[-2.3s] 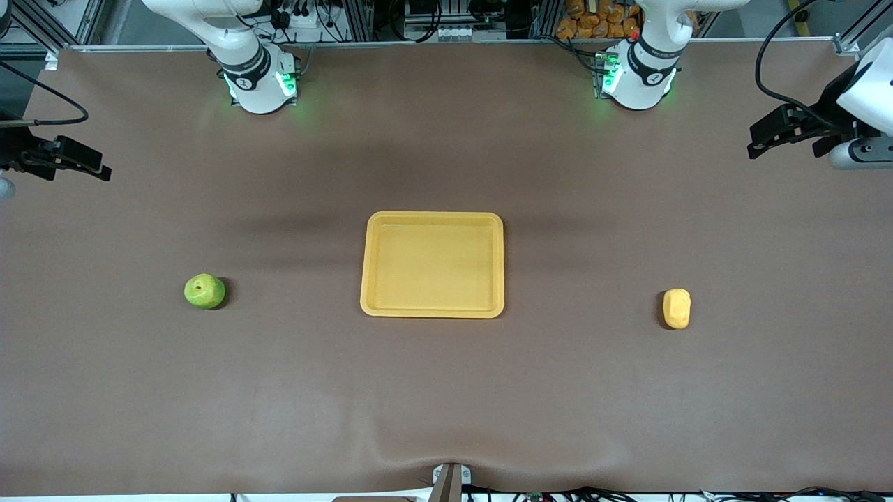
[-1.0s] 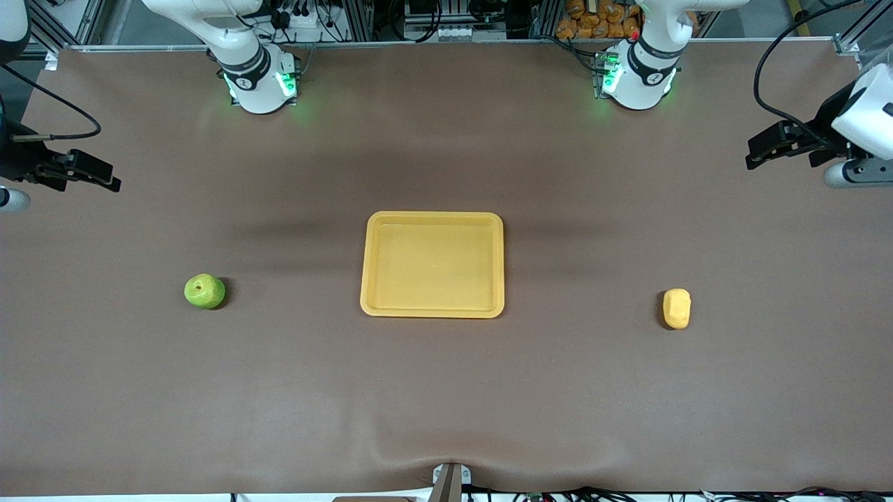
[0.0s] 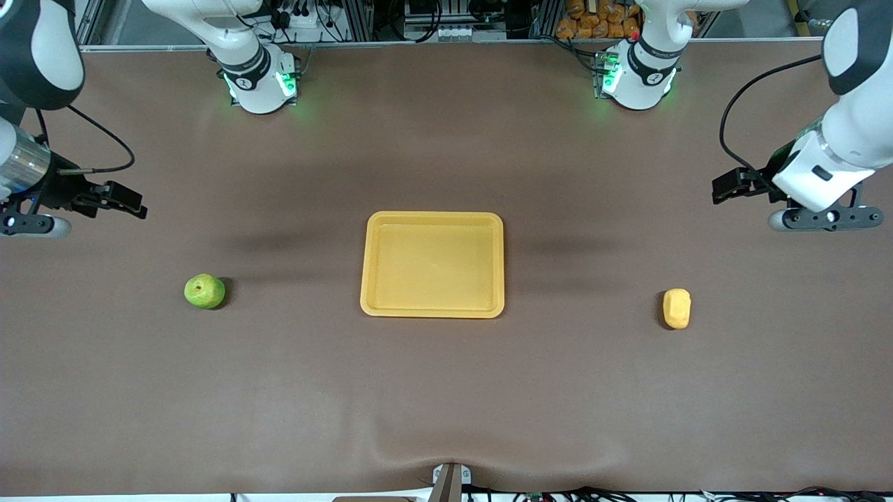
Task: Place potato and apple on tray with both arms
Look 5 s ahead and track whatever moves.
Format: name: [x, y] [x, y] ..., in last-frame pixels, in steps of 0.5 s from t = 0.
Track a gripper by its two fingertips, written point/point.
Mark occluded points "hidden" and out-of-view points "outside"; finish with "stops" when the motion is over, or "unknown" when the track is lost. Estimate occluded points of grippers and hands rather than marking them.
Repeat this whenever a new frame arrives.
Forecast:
robot's left gripper: [720, 205]/[773, 203] [701, 224]/[751, 224] [685, 246]/[732, 247] [681, 278]/[726, 280] [678, 291]/[721, 293] [677, 306]/[718, 308] [672, 312]/[710, 313] [669, 311]/[703, 313] [667, 310]/[698, 312] [670, 311]/[691, 312] [661, 311]/[681, 313]
robot's right gripper: [98, 214]/[144, 215] [117, 226]/[161, 227] [141, 241]/[182, 242] [169, 258]/[208, 258] [171, 267]/[208, 268] [156, 280]/[194, 281] [172, 292]/[207, 295] [177, 293]/[211, 296] [183, 292]/[216, 295] [194, 292]/[222, 294] [195, 299]/[224, 298]

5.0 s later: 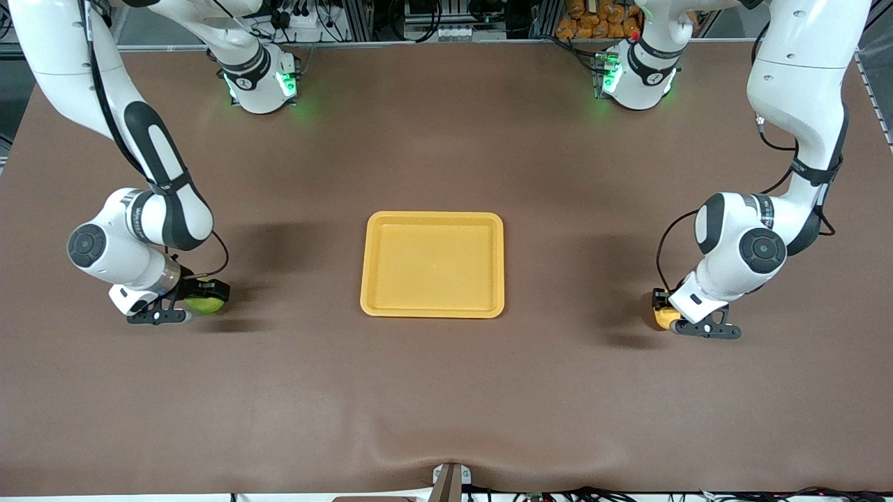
green apple: [205, 294] [192, 290] [186, 282] [188, 289] [191, 297] [221, 290] hidden [354, 245] [364, 244] [377, 241] [386, 241]
yellow potato: [668, 310] [656, 301] [629, 287] hidden hidden hidden hidden [483, 262] stops
robot's left gripper: [662, 312]/[682, 314] [651, 301]/[672, 304] [622, 288]/[644, 291] [584, 276]/[605, 277] [536, 261]/[557, 260] [501, 254]/[522, 251] [487, 256]/[507, 253] [470, 264]/[490, 263] [471, 266]/[490, 267] stops
robot's right gripper: [196, 298]/[225, 297] [179, 296]/[209, 288] [177, 293]/[202, 271] [176, 311]/[195, 279] [184, 321]/[197, 286] [218, 312]/[226, 277] [297, 281]/[303, 246] [340, 260]/[347, 227] [370, 255]/[376, 225] [367, 252]/[374, 223] [377, 254]/[384, 226]

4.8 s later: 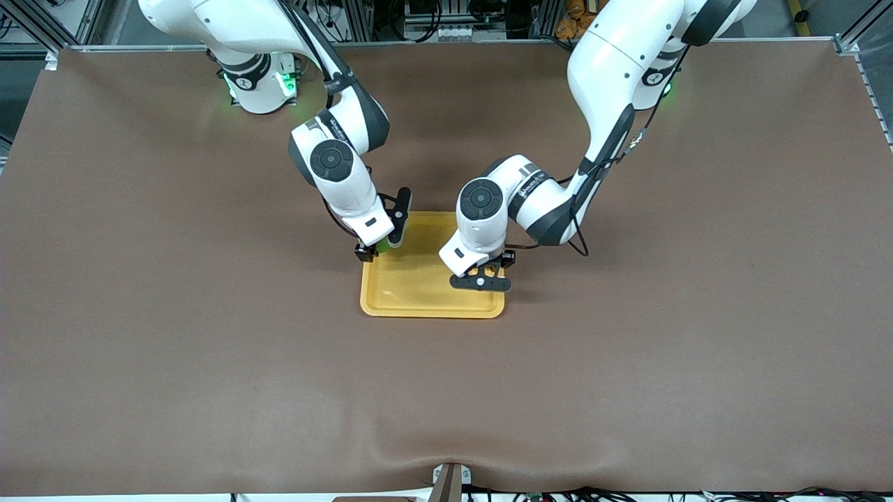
robot's left gripper: [474, 269]/[494, 271] [466, 270]/[499, 272] [465, 278]/[503, 280] [502, 287]/[544, 287] [535, 292]/[580, 292] [568, 287]/[615, 285] [612, 290]/[662, 286] [649, 280]/[700, 275] [702, 242]/[758, 236] [722, 218]/[780, 212] [729, 182]/[787, 178]
robot's right gripper: [374, 254]/[381, 225] [381, 256]/[387, 228] [386, 262]/[391, 234] [388, 263]/[393, 235] [390, 264]/[394, 237] [390, 265]/[394, 238] [389, 268]/[394, 236] [390, 268]/[395, 236] [389, 267]/[393, 235] [382, 262]/[386, 228] [347, 260]/[355, 223]

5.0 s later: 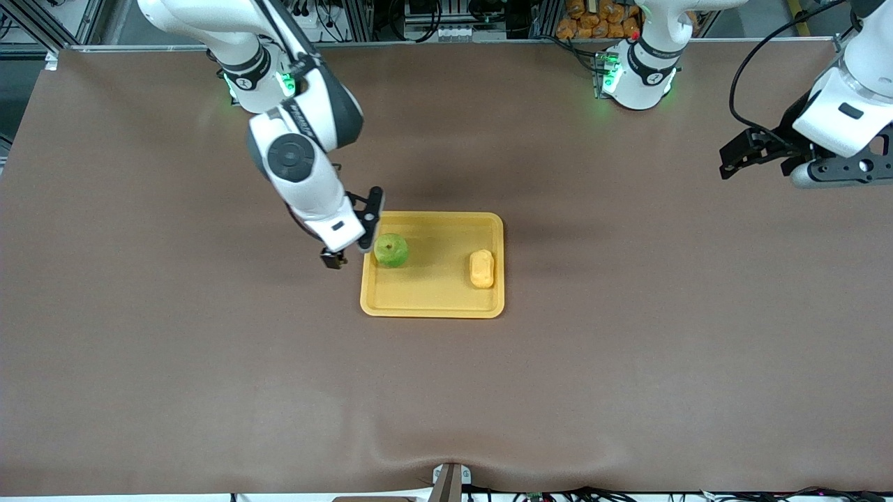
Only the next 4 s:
robot's left gripper: [729, 180]/[787, 176] [725, 160]/[784, 156] [729, 156]/[788, 152] [727, 158]/[786, 154] [730, 156]/[790, 153] [738, 149]/[799, 145] stops
robot's right gripper: [343, 260]/[352, 223] [271, 277]/[291, 239] [177, 299]/[211, 264] [114, 305]/[160, 282] [106, 289]/[154, 273] [74, 220]/[126, 212] [70, 166]/[119, 170] [47, 169]/[100, 172] [27, 171]/[81, 175]

